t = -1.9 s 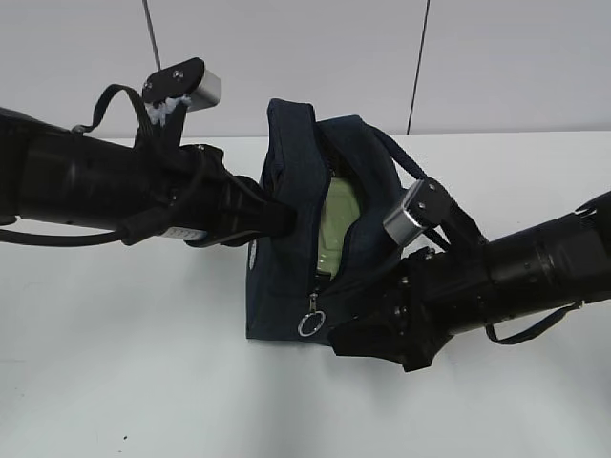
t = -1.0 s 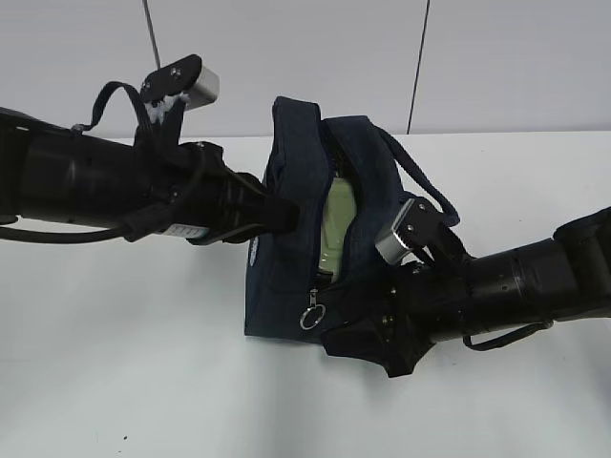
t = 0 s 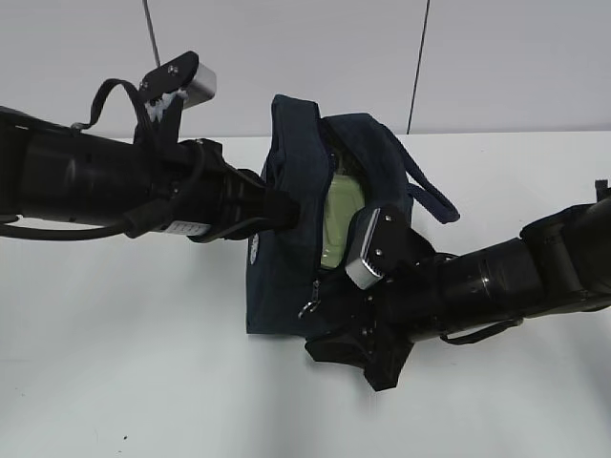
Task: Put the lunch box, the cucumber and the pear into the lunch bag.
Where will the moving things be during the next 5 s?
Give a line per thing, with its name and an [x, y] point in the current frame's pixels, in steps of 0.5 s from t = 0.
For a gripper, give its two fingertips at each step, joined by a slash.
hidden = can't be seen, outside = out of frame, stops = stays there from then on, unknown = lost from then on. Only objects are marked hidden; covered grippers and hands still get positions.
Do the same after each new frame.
dark blue lunch bag: [327, 221] [327, 221] [327, 221] [327, 221] [324, 220] [324, 219] [324, 220] [321, 221] [317, 222] [317, 230] [318, 232]
robot's left gripper: [299, 214]/[299, 214] [299, 214]/[299, 214] [299, 214]/[299, 214] [299, 214]/[299, 214] [299, 214]/[299, 214] [298, 215]/[299, 215] [299, 216]/[299, 216] [291, 222]/[312, 225] [288, 223]/[315, 229] [299, 257]/[307, 259] [305, 260]/[306, 260]
robot's right gripper: [312, 352]/[322, 318] [303, 349]/[313, 315] [303, 345]/[312, 317] [312, 339]/[317, 323] [308, 321]/[315, 306] [312, 312]/[312, 312] [317, 323]/[317, 322] [324, 299]/[324, 299] [328, 259]/[329, 259] [332, 233]/[332, 232] [338, 217]/[338, 216]

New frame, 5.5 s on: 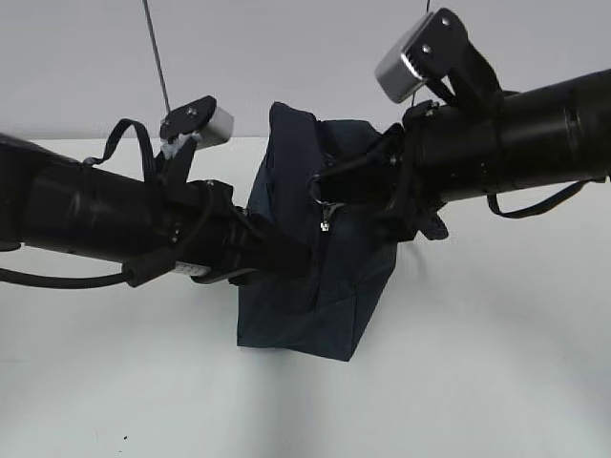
dark blue lunch bag: [318, 234] [318, 234] [317, 234] [316, 235] [317, 237] [317, 244] [318, 249] [322, 250] [323, 250] stops
robot's left gripper: [302, 261]/[310, 263] [303, 267]/[305, 268] [301, 272]/[302, 273] [300, 278]/[301, 278] [301, 285]/[302, 286] [300, 302]/[301, 302] [296, 292]/[296, 293] [280, 272]/[303, 275] [236, 141]/[259, 128] [286, 129]/[307, 118] [310, 136]/[331, 127]
robot's right gripper: [325, 185]/[325, 185] [329, 159]/[329, 159] [320, 132]/[320, 132] [310, 111]/[310, 111] [333, 96]/[333, 95] [333, 94]/[333, 94] [335, 111]/[335, 111] stops

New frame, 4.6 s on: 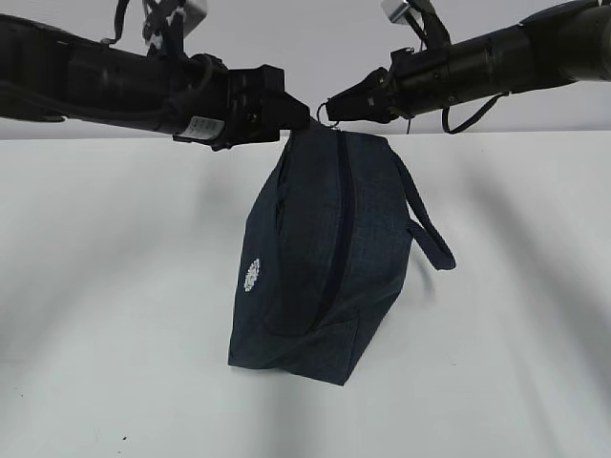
dark blue lunch bag: [323, 250] [327, 253] [326, 252] [320, 250] [310, 242] [302, 226] [296, 227] [298, 234] stops
robot's left gripper: [288, 130]/[309, 119] [313, 133]/[334, 124] [319, 141]/[341, 135] [321, 153]/[324, 153] [306, 138]/[308, 138] [311, 123]/[313, 123] [309, 108]/[311, 108] [306, 129]/[308, 129] [279, 124]/[300, 125] [224, 33]/[253, 39] [64, 99]/[99, 107]
robot's right gripper: [332, 112]/[333, 112] [332, 112]/[332, 112] [332, 111]/[332, 111] [331, 110]/[332, 110] [336, 109]/[336, 109] [344, 116]/[344, 116] [344, 133]/[344, 133] [353, 113]/[364, 109] [376, 123]/[391, 115] [448, 97]/[471, 91] [483, 84]/[513, 83]

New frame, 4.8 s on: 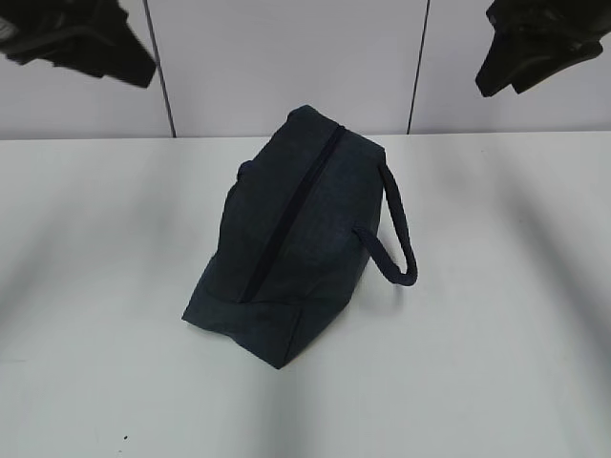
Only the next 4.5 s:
robot's left gripper: [116, 69]/[149, 75] outside/[17, 100] outside outside stops
robot's right gripper: [481, 87]/[509, 85] [503, 35]/[531, 36] outside stops

